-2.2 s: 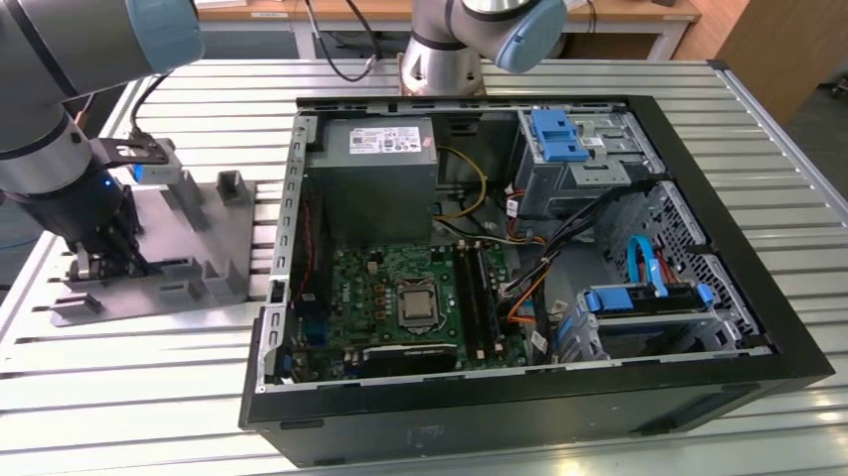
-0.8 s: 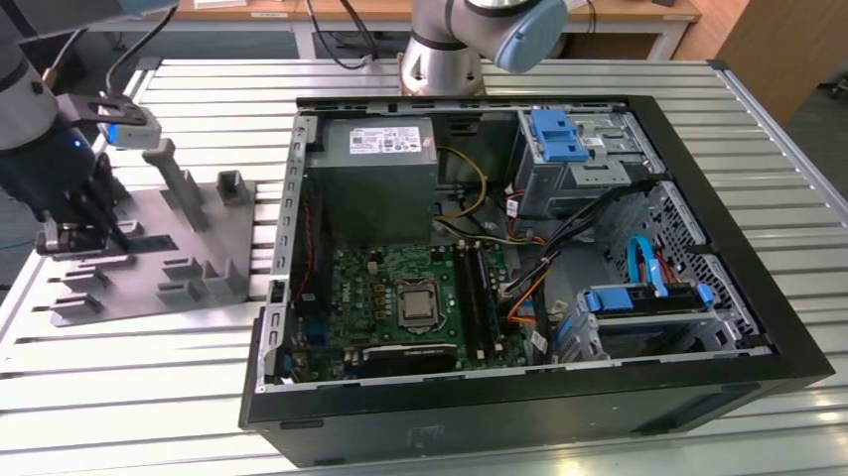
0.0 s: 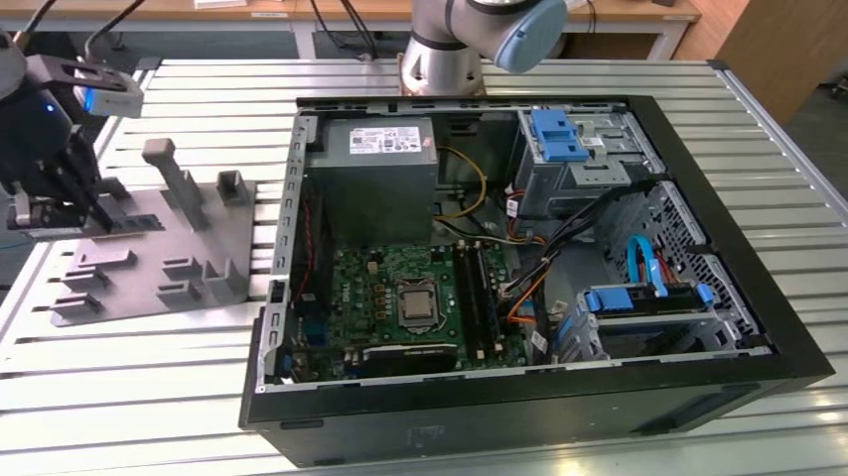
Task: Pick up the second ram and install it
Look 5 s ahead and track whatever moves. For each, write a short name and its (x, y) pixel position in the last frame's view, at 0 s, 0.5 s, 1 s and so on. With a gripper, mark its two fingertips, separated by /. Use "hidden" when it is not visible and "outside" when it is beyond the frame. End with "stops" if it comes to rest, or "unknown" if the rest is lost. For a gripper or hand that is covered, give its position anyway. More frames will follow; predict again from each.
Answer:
blue RAM stick: (94, 229) (82, 216) (72, 204) (64, 193) (54, 183) (40, 171) (31, 162) (30, 161) (17, 148) (3, 133) (1, 123)
gripper: (106, 232)/(105, 235) (95, 220)/(94, 223) (86, 209)/(85, 212) (77, 199)/(75, 202) (68, 189)/(66, 192) (58, 178)/(57, 181) (49, 168)/(48, 172) (49, 168)/(48, 172) (42, 159)/(40, 162) (24, 139)/(23, 143) (15, 128)/(13, 132)

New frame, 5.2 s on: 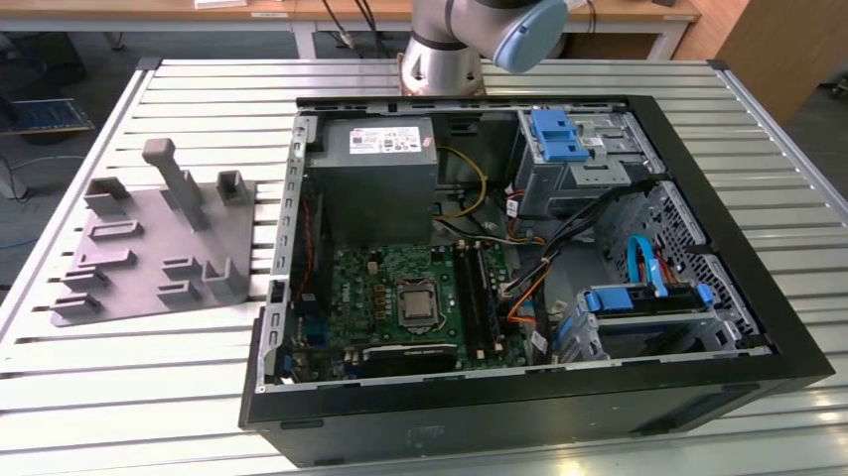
blue RAM stick: (0, 119) (0, 119) (2, 119) (14, 119) (29, 119) (44, 118) (60, 118) (74, 118) (87, 118) (101, 117) (114, 116)
gripper: (15, 128)/(13, 132) (16, 128)/(14, 131) (28, 128)/(26, 131) (43, 128)/(41, 131) (58, 127)/(56, 131) (72, 127)/(70, 130) (87, 127)/(85, 130) (100, 126)/(99, 130) (113, 126)/(112, 129) (125, 126)/(124, 129) (138, 125)/(137, 129)

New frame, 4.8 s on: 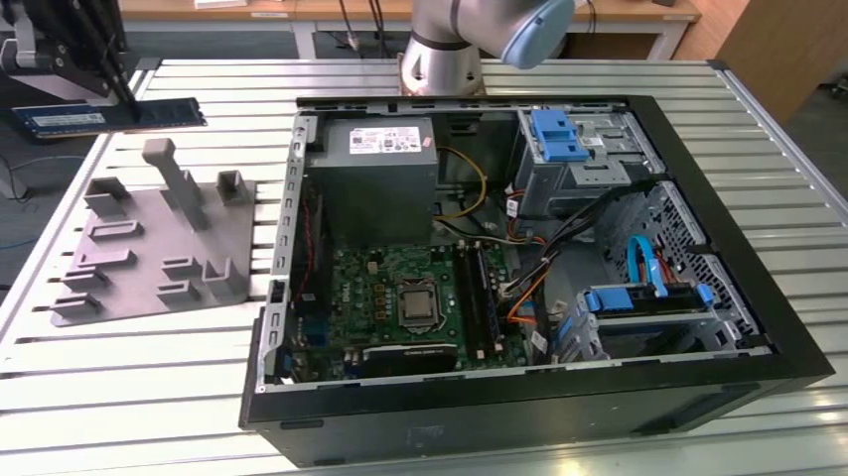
blue RAM stick: (109, 116) (123, 116) (136, 116) (149, 116) (161, 115) (174, 115) (185, 115) (197, 115) (209, 115) (221, 115) (233, 114)
gripper: (133, 126)/(132, 129) (145, 125)/(144, 129) (158, 125)/(157, 128) (171, 125)/(170, 128) (182, 124)/(181, 128) (194, 124)/(193, 128) (205, 124)/(204, 127) (216, 124)/(216, 127) (227, 124)/(226, 127) (238, 123)/(238, 127) (250, 123)/(249, 126)

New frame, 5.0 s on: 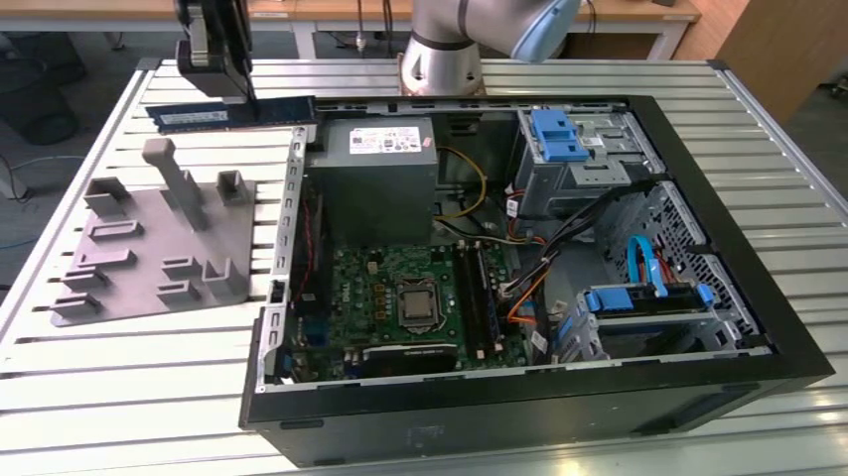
blue RAM stick: (233, 114) (244, 114) (255, 114) (266, 114) (276, 114) (287, 114) (299, 114) (313, 114) (329, 114) (345, 114) (360, 114)
gripper: (250, 123)/(249, 126) (260, 123)/(260, 126) (271, 123)/(271, 126) (281, 123)/(281, 126) (292, 122)/(292, 126) (303, 122)/(303, 126) (313, 122)/(314, 125) (328, 122)/(328, 125) (343, 122)/(343, 125) (358, 122)/(358, 126) (373, 123)/(373, 126)

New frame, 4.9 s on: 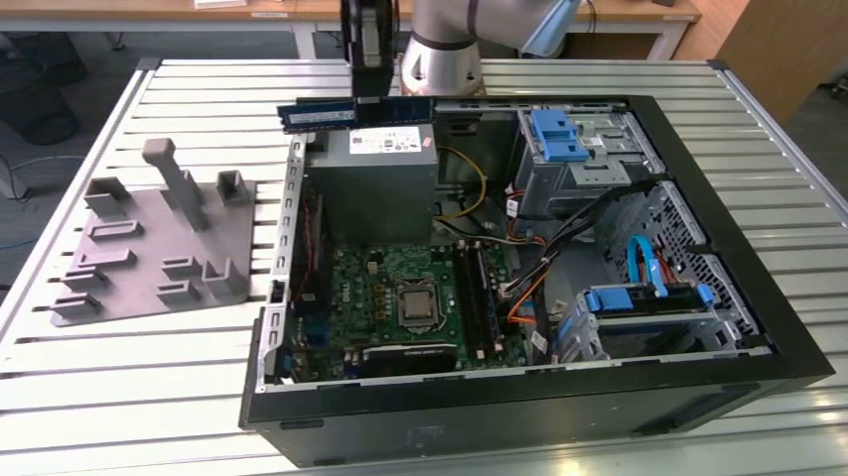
blue RAM stick: (358, 114) (370, 114) (382, 114) (394, 115) (404, 115) (412, 116) (420, 117) (427, 118) (430, 120) stops
gripper: (370, 122)/(371, 126) (384, 123)/(384, 126) (395, 123)/(395, 126) (405, 124)/(405, 127) (414, 124)/(414, 127) (422, 125)/(422, 128) (429, 126)/(430, 129) (436, 127)/(437, 130) (441, 128)/(442, 131) stops

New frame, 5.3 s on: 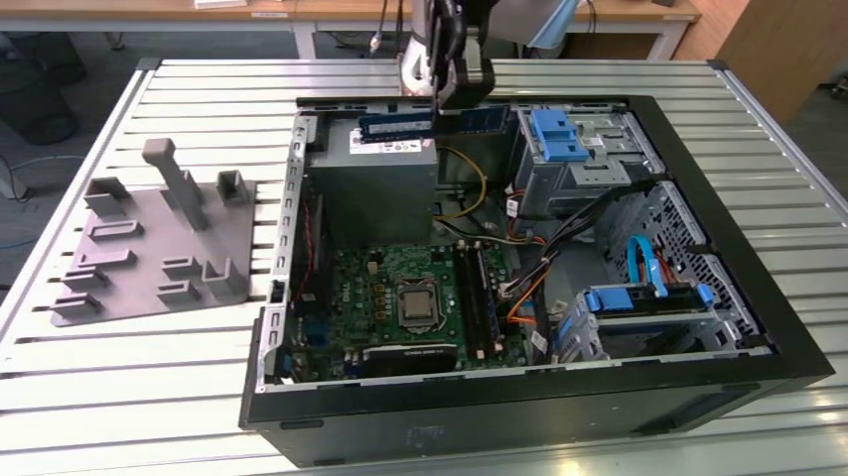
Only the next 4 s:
blue RAM stick: (433, 124) (434, 130) (434, 136) (435, 143) (435, 149) (435, 155) (435, 159) stops
gripper: (443, 133)/(443, 136) (444, 139)/(445, 142) (444, 145)/(445, 149) (444, 151)/(445, 155) (444, 157)/(445, 160) (444, 161)/(445, 165) (444, 166)/(444, 169) (444, 170)/(444, 173) (443, 174)/(444, 177)

